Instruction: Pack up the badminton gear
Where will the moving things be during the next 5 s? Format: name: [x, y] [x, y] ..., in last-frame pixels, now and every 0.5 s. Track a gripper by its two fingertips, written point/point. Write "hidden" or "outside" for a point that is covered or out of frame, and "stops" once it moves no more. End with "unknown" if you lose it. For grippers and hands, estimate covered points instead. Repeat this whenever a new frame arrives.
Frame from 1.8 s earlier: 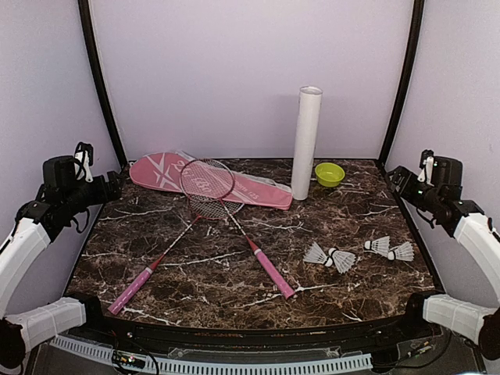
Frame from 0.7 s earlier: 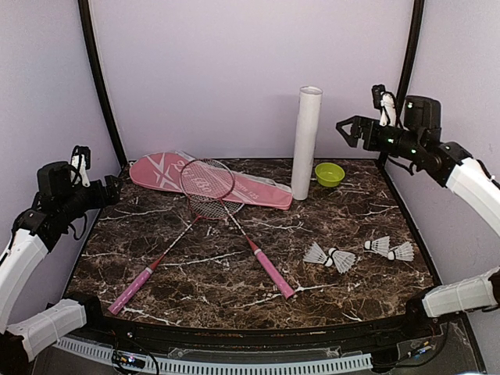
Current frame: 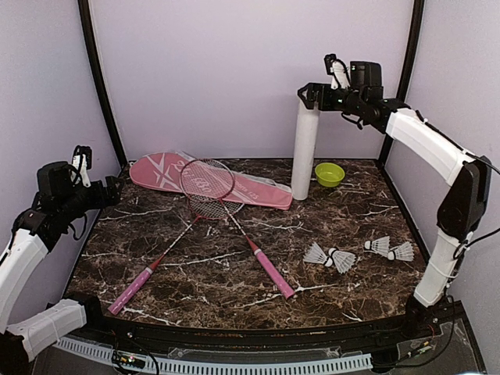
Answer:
white shuttlecock tube: [305, 144] [304, 144] [303, 145] [309, 139] [303, 151] [294, 169] [275, 182] [268, 190] [262, 201] [247, 211] [221, 224]
clear round tube lid: [311, 90] [309, 89] [307, 90] [324, 81] [329, 87] [329, 98] [313, 107] [305, 115] [299, 130] [288, 147] [273, 180]
robot's left gripper: [97, 185]/[124, 181] [97, 185]/[124, 182] [93, 183]/[120, 180] [107, 181]/[131, 182] [211, 167]/[233, 184] [256, 167]/[279, 186] [279, 156]/[301, 177] [282, 159]/[303, 180] [286, 163]/[300, 178] [265, 185]/[277, 198] [243, 197]/[251, 215]
robot's right gripper: [298, 93]/[324, 94] [294, 100]/[314, 99] [292, 101]/[311, 99] [304, 95]/[323, 94] [332, 85]/[349, 87] [318, 106]/[333, 110] [289, 122]/[305, 125] [285, 124]/[300, 128] [285, 130]/[302, 133] [299, 139]/[322, 142] [329, 134]/[346, 141]

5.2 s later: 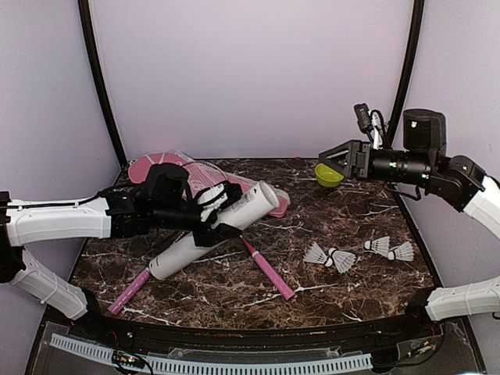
white shuttlecock tube: [213, 230] [220, 244] [219, 245] [219, 246] [222, 245] [223, 242] [212, 241] [198, 222] [191, 208] stops
clear round tube lid: [269, 195] [280, 224] [279, 227] [280, 227] [285, 230] [287, 230] [295, 224] [307, 215] [316, 214] [317, 224] [317, 224]
robot's left gripper: [235, 214]/[241, 233] [242, 233]/[245, 254] [241, 234]/[244, 255] [241, 235]/[244, 256] [243, 234]/[246, 254] [244, 231]/[247, 251] [236, 229]/[239, 248] [224, 214]/[229, 233] [210, 191]/[217, 210] stops
robot's right gripper: [319, 158]/[331, 162] [292, 221]/[301, 222] [282, 230]/[287, 230] [285, 226]/[285, 226] [290, 227]/[290, 227] [292, 226]/[293, 226] [306, 221]/[307, 221] [319, 213]/[320, 213] [328, 210]/[329, 210] [326, 221]/[331, 221] [323, 215]/[339, 216]

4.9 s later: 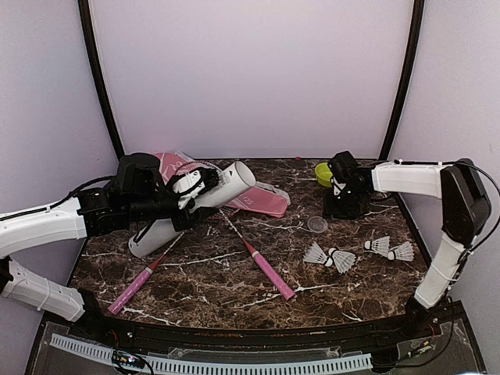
white shuttlecock tube: [192, 209] [192, 209] [192, 209] [194, 212] [194, 212] [196, 214] [202, 221] [206, 225] [206, 227] [207, 228] [209, 232]
white shuttlecock: [317, 255] [317, 255] [317, 256] [320, 263] [322, 260] [318, 236] [299, 194] [280, 189] [266, 196] [257, 202] hidden
robot's left gripper: [210, 191]/[218, 210] [210, 191]/[218, 211] [210, 191]/[218, 211] [212, 194]/[220, 214] [212, 194]/[220, 214] [216, 199]/[222, 218] [223, 206]/[227, 227] [226, 211]/[230, 232] [228, 214]/[231, 234] [229, 215]/[233, 237] [230, 218]/[234, 239]
robot's right gripper: [324, 216]/[339, 217] [310, 231]/[328, 229] [313, 244]/[327, 240] [323, 256]/[332, 253] [332, 257]/[333, 257] [330, 238]/[330, 237] [305, 182]/[305, 182] [289, 189]/[290, 189] [269, 198]/[269, 198] [260, 207]/[260, 207] [247, 214]/[248, 214]

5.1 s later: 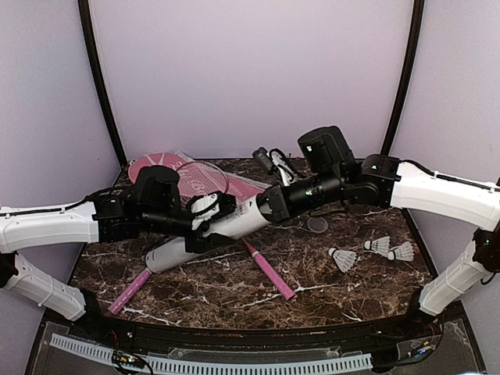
white shuttlecock tube: [210, 233] [206, 227] [205, 225] [203, 223] [202, 223] [203, 223] [203, 224] [206, 226] [207, 227] [208, 229] [209, 231]
white shuttlecock: [342, 259] [342, 259] [342, 259] [342, 259] [344, 259] [343, 260] [342, 256] [325, 225] [289, 199] [274, 205] [262, 210]
robot's left gripper: [231, 218]/[234, 240] [226, 212]/[232, 233] [222, 206]/[229, 227] [222, 206]/[229, 226] [222, 206]/[229, 227] [222, 206]/[229, 227] [223, 207]/[230, 228] [225, 209]/[232, 231] [227, 212]/[233, 233] [228, 214]/[234, 236] [231, 218]/[235, 241]
robot's right gripper: [247, 215]/[247, 215] [276, 187]/[291, 186] [342, 232]/[360, 242] [342, 244]/[353, 251] [347, 242]/[357, 250] [349, 253]/[357, 261] [347, 253]/[348, 253] [325, 207]/[325, 207] [287, 197]/[287, 197] [276, 208]/[277, 208] [265, 214]/[265, 214]

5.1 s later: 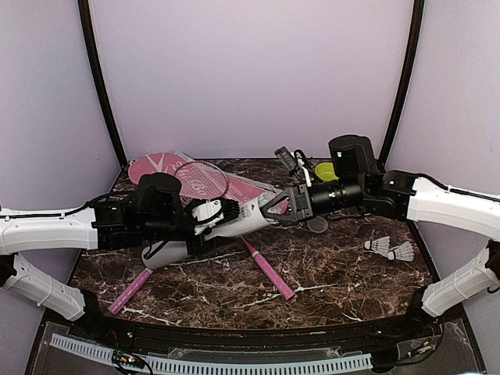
white shuttlecock: [378, 246] [378, 246] [378, 246] [378, 246] [378, 246] [377, 246] [372, 245] [350, 204] [303, 198] [270, 208] [258, 217]
robot's right gripper: [261, 213]/[261, 213] [255, 220]/[255, 220] [274, 203]/[284, 200] [359, 205]/[375, 215] [385, 230]/[397, 241] [384, 238]/[388, 242] [377, 237]/[377, 237] [357, 191]/[357, 191] [288, 188]/[288, 188] [269, 201]/[269, 201] [258, 223]/[258, 223]

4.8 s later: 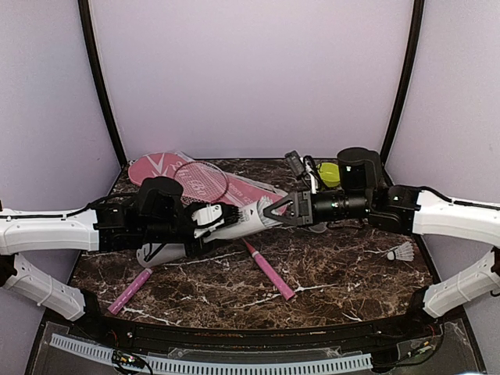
white shuttlecock: [264, 213] [252, 221] hidden hidden hidden hidden hidden hidden hidden hidden hidden
white shuttlecock: [402, 252] [402, 252] [402, 252] [402, 252] [402, 252] [399, 253] [393, 255] [389, 255] [385, 243] [336, 203] [277, 191]
robot's right gripper: [265, 213]/[265, 213] [252, 225]/[252, 225] [248, 225]/[251, 225] [290, 197]/[306, 196] [369, 212]/[388, 223] [400, 224]/[417, 240] [392, 238]/[404, 251] [386, 242]/[392, 249] [388, 242]/[389, 242] [327, 192]/[327, 192] [278, 193]/[278, 193]

